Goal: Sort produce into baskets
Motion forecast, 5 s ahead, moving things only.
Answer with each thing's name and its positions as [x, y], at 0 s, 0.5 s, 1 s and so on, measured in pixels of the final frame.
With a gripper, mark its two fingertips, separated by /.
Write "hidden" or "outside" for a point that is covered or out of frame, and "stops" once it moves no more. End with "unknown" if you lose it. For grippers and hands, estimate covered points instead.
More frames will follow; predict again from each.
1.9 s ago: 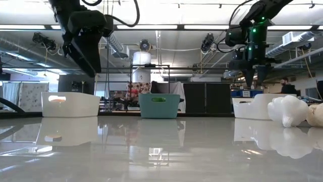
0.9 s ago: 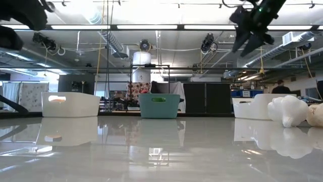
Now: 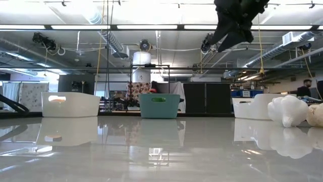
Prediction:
robot's right gripper: [212, 44]/[219, 51] [212, 41]/[219, 49] [213, 39]/[220, 48] [212, 38]/[220, 47] [212, 37]/[220, 46] [212, 37]/[220, 46] [212, 37]/[219, 46] [212, 37]/[219, 46] [212, 37]/[220, 46] [212, 36]/[220, 45] [210, 33]/[218, 44]

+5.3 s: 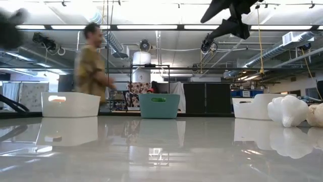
small white garlic bulb: hidden hidden [165, 6] [167, 4] [171, 1] [173, 7] [197, 39] [230, 70] hidden hidden hidden
robot's left gripper: outside [114, 57]/[113, 48] [168, 16]/[171, 7] [174, 4]/outside outside outside [166, 21]/[173, 6] [153, 52]/[158, 42] [154, 56]/[155, 50] [154, 61]/[154, 56] [191, 66]/[192, 56]
robot's right gripper: [202, 23]/[209, 38] [189, 6]/[195, 29] outside/[188, 12] outside/[183, 8] outside/[172, 7] outside/[171, 4] [187, 31]/[190, 38] [249, 76]/[255, 76] [257, 86]/[269, 84] [247, 74]/[259, 74] [272, 52]/[281, 60]

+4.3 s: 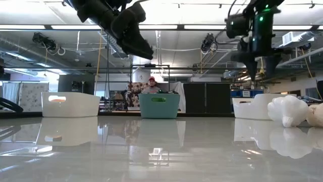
large white garlic bulb: [288, 111] [288, 111] [288, 111] [288, 111] [288, 111] [288, 111] [287, 110] [286, 110] [267, 56] [247, 2] [247, 2]
robot's left gripper: [153, 59]/[153, 54] [168, 71]/[168, 64] [231, 71]/[236, 60] [281, 83]/[295, 71] [278, 110]/[299, 108] [281, 108]/[302, 107] [287, 105]/[308, 104] [288, 110]/[303, 108] [265, 29]/[270, 16] outside outside
robot's right gripper: [253, 80]/[268, 78] [252, 60]/[262, 67] [302, 44]/[306, 54] outside outside outside outside outside [278, 14]/[290, 33] outside/[258, 13] outside/[243, 10]

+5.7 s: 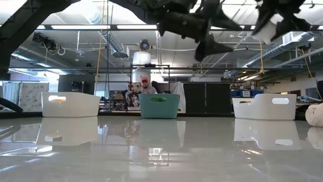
large white garlic bulb: [265, 31] [269, 48] [254, 76] hidden hidden hidden hidden hidden hidden hidden hidden
robot's left gripper: [235, 48]/[244, 27] [220, 29]/[226, 9] [189, 56]/[195, 41] [181, 71]/[188, 61] [217, 52]/[226, 41] [235, 59]/[247, 45] [254, 67]/[268, 53] [280, 93]/[304, 72] [312, 104]/outside [307, 110]/outside [310, 126]/outside
robot's right gripper: [254, 37]/[265, 44] [257, 56]/[270, 58] [246, 84]/[257, 83] [251, 92]/[266, 90] [247, 48]/[261, 58] [269, 11]/[279, 31] outside/[292, 20] outside outside outside outside

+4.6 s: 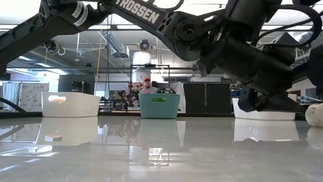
round beige garlic bulb: [320, 115] [320, 115] [314, 95] [287, 32] [270, 12] [271, 5] [269, 5] [279, 41] [271, 72] hidden hidden
pointed beige garlic bulb: [316, 115] [316, 115] [307, 113] [272, 114] [251, 115] stops
robot's left gripper: [309, 109]/outside [310, 126]/outside [313, 107]/outside [278, 34]/[288, 29] [269, 20]/[274, 12] [274, 11]/[279, 3] [266, 25]/[271, 17] [238, 56]/[244, 49] [218, 78]/[220, 73] [239, 82]/[243, 78] [245, 95]/[253, 90]
robot's right gripper: outside outside outside [303, 11]/[309, 32] outside/[282, 20] outside/[275, 18] [264, 5]/[270, 17] [278, 46]/[286, 48] [268, 76]/[277, 78] [259, 81]/[275, 82] [250, 71]/[267, 79]

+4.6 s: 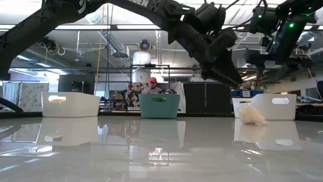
pointed beige garlic bulb: [252, 116] [252, 116] [252, 116] [243, 95] [228, 59] [216, 30] [219, 21] [221, 14] [224, 12] [225, 10] [224, 9]
robot's left gripper: [238, 85]/[242, 82] [249, 95]/[258, 89] [254, 100]/[264, 98] [251, 123]/[264, 124] [239, 85]/[246, 83] [224, 30]/[227, 23] [224, 26]/[227, 18] [229, 19]/[233, 8] [230, 18]/[235, 7] [233, 14]/[238, 1] [230, 17]/[236, 6]
robot's right gripper: [258, 80]/[276, 81] [251, 67]/[266, 76] [251, 61]/[265, 71] [251, 58]/[265, 70] [250, 42]/[263, 60] [217, 14]/[221, 36] [205, 8]/[209, 31] [208, 4]/[209, 23] [210, 2]/[212, 22] [211, 1]/[213, 19] [210, 0]/[212, 19]

